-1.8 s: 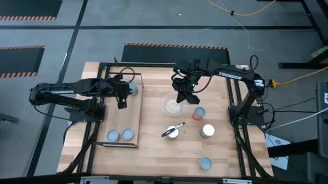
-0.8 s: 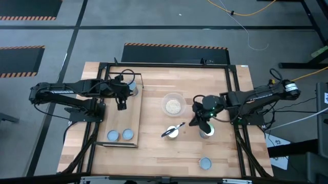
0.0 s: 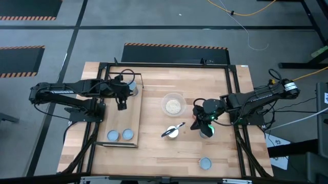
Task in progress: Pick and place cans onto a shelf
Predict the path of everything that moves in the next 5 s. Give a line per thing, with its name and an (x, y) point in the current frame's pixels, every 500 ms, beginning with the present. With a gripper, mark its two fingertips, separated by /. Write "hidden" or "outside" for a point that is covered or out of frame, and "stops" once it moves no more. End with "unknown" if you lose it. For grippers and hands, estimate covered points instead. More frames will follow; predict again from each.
silver-topped can with colourful label: (207, 131) (207, 131) (207, 132) (207, 132) (205, 133) (204, 133) (189, 122) (170, 108) (156, 101) (155, 103) (155, 105)
robot's right gripper: (191, 130)/(191, 129) (190, 129)/(190, 126) (201, 129)/(202, 125) (208, 127)/(208, 123) (209, 127)/(209, 123) (208, 127)/(208, 126) (203, 124)/(204, 124) (176, 100)/(176, 100) (160, 95)/(160, 95) (156, 100)/(156, 100) (156, 101)/(156, 101)

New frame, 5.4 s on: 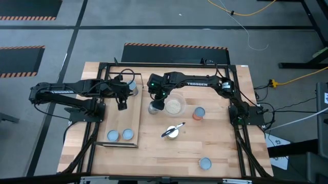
silver-topped can with colourful label: (154, 107) (155, 108) (155, 108) (155, 108) (155, 108) (155, 108) (155, 107) (147, 104) (139, 101) (131, 99) (119, 100)
robot's left gripper: (133, 92)/(133, 94) (133, 92)/(133, 94) (135, 94)/(135, 96) (146, 101)/(146, 103) (151, 109)/(149, 111) (152, 108)/(151, 110) (152, 108)/(151, 110) (152, 109)/(152, 109) (149, 104)/(149, 104) (128, 100)/(128, 100) (117, 101)/(117, 101)
robot's right gripper: (156, 101)/(156, 101) (156, 102)/(156, 100) (162, 100)/(162, 98) (174, 102)/(174, 99) (178, 107)/(178, 105) (176, 107)/(176, 105) (176, 112)/(176, 110) (181, 113)/(181, 110) (180, 113)/(180, 111) (178, 113)/(178, 111) (178, 113)/(178, 111)

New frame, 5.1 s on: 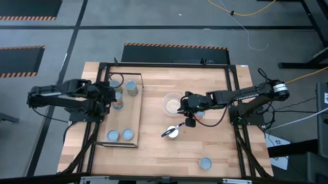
robot's left gripper: (117, 101)/(117, 101) (117, 101)/(117, 101) (117, 102)/(117, 102) (117, 101)/(117, 103) (117, 101)/(117, 103) (116, 100)/(116, 104) (112, 100)/(113, 104) (112, 99)/(113, 102) (120, 98)/(121, 101) (125, 96)/(126, 100) (125, 96)/(126, 100)
robot's right gripper: (178, 113)/(178, 111) (178, 113)/(178, 111) (178, 113)/(178, 111) (178, 113)/(178, 111) (178, 113)/(178, 111) (178, 113)/(178, 111) (178, 113)/(178, 111) (178, 113)/(178, 111) (176, 113)/(176, 110) (174, 112)/(174, 110) (174, 104)/(174, 102)

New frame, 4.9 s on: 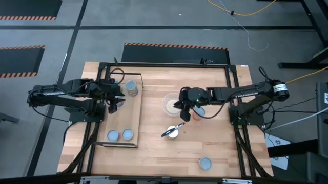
metal utensil with dark handle: (173, 130) (173, 130) (173, 130) (173, 130) (172, 130) (172, 129) (171, 126) (173, 107) (178, 87) (183, 92) hidden
robot's right gripper: (174, 106)/(174, 105) (172, 108)/(173, 105) (174, 119)/(173, 113) (172, 127)/(170, 121) (170, 134)/(169, 129) (170, 133)/(169, 129) (169, 132)/(168, 131) (168, 106)/(168, 105) (175, 87)/(176, 86) (181, 93)/(181, 92) (181, 94)/(182, 91)

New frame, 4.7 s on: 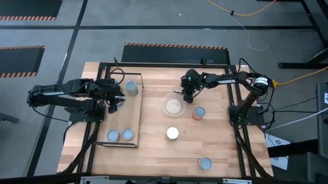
robot's right gripper: (182, 93)/(182, 92) (181, 93)/(181, 90) (168, 95)/(168, 92) (165, 130)/(164, 126) (167, 136)/(167, 131) (167, 139)/(168, 134) (167, 139)/(168, 134) (168, 139)/(169, 135) (169, 138)/(169, 136) stops

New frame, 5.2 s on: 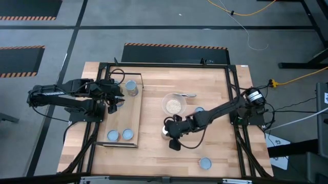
silver-topped can with yellowish label: (168, 132) (153, 117) (141, 99) (135, 101) (134, 102) (135, 103) stops
robot's left gripper: (124, 96)/(125, 100) (124, 96)/(125, 100) (124, 96)/(125, 100) (124, 96)/(125, 100) (124, 96)/(125, 100) (124, 96)/(125, 100) (124, 96)/(125, 100) (124, 96)/(125, 100) (124, 96)/(125, 100) (125, 100)/(125, 104) (128, 107)/(127, 111)
robot's right gripper: (166, 135)/(166, 135) (156, 122)/(156, 122) (144, 104)/(144, 104) (137, 104)/(137, 104) (137, 106)/(137, 106) (137, 106)/(137, 106) (137, 106)/(137, 106) (137, 106)/(137, 106) (137, 107)/(137, 105) (139, 103)/(139, 101) (141, 96)/(141, 94)

